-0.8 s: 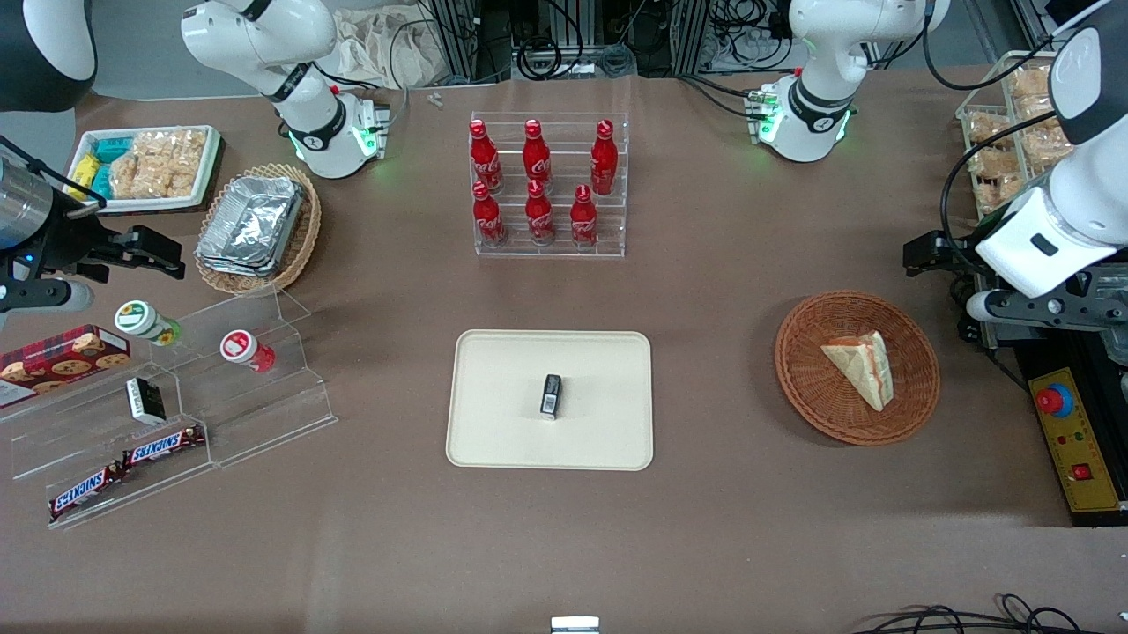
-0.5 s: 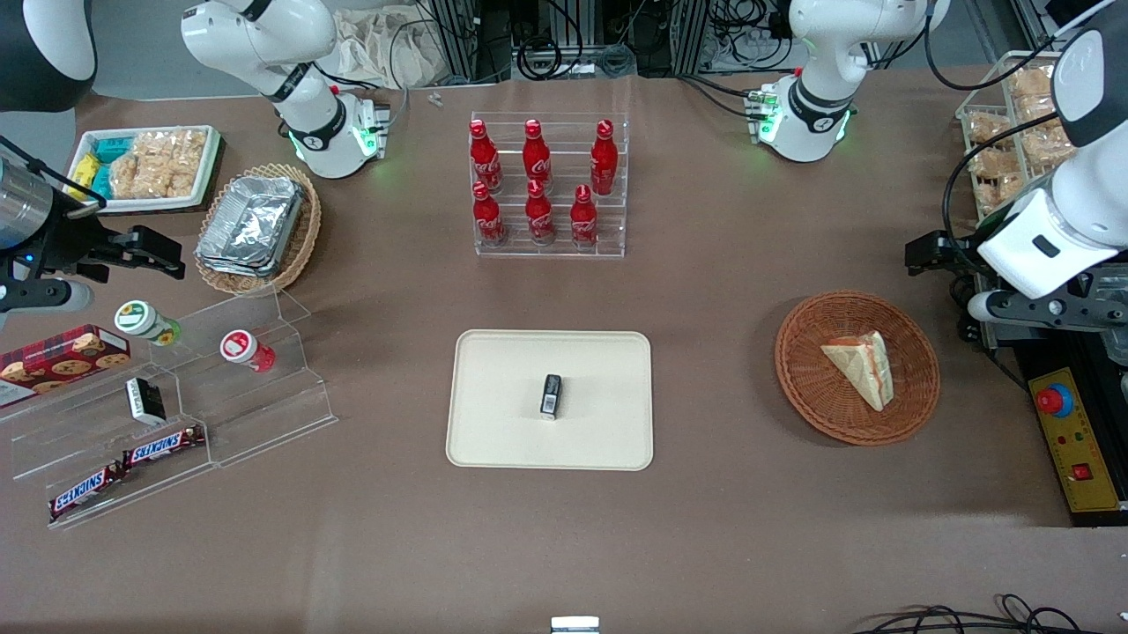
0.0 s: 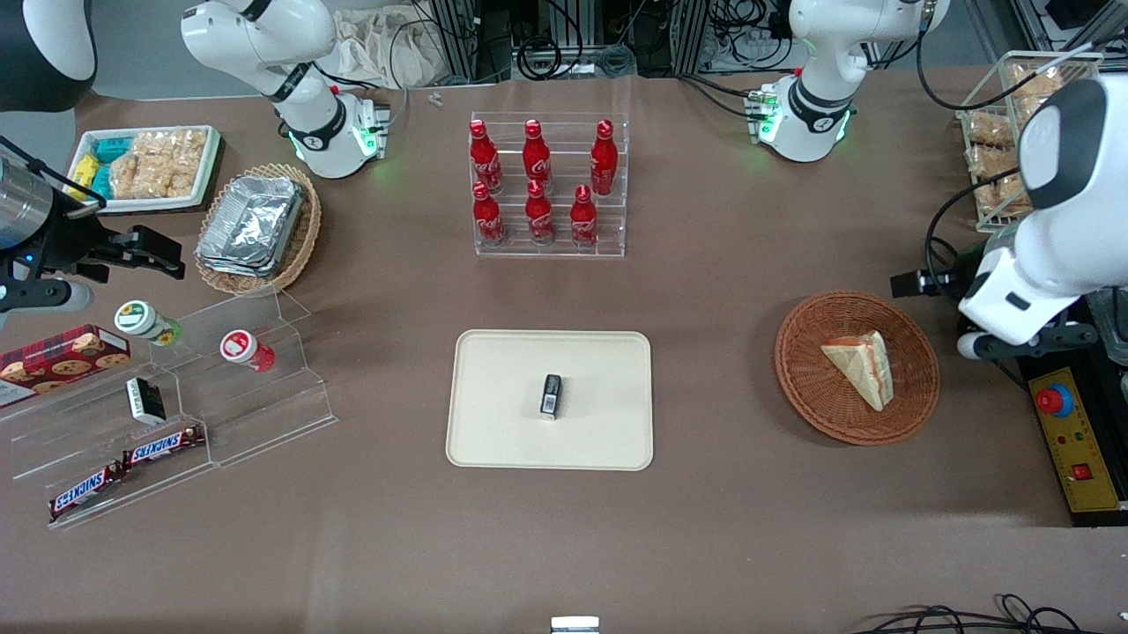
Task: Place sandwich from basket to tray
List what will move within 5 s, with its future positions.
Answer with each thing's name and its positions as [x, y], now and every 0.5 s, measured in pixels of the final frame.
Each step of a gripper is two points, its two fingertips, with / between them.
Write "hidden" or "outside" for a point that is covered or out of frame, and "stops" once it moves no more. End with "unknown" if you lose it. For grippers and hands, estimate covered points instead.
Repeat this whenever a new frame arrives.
wrapped triangular sandwich: [862, 366] [862, 366] [862, 366] [862, 366] [862, 366] [873, 358] [873, 350] [781, 370] [689, 390] [617, 405] [617, 405]
gripper: [899, 300]/[964, 292] [884, 357]/[929, 335] [872, 357]/[911, 332] [860, 365]/[897, 339] [856, 365]/[889, 341] [863, 361]/[876, 352] [880, 329]/[891, 323] [740, 315]/[752, 311] [614, 376]/[624, 375] [614, 393]/[625, 392] [603, 400]/[634, 398]

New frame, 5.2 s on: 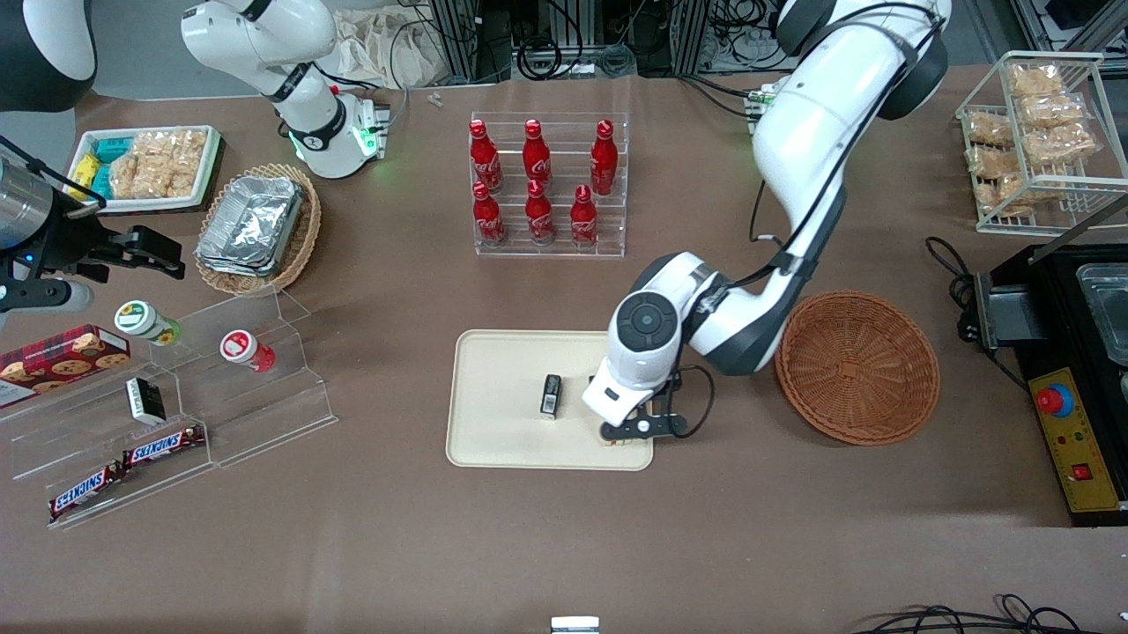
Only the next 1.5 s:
gripper: [611, 404]/[656, 399] [678, 375]/[736, 369] [785, 327]/[850, 326] [856, 298]/[924, 306]

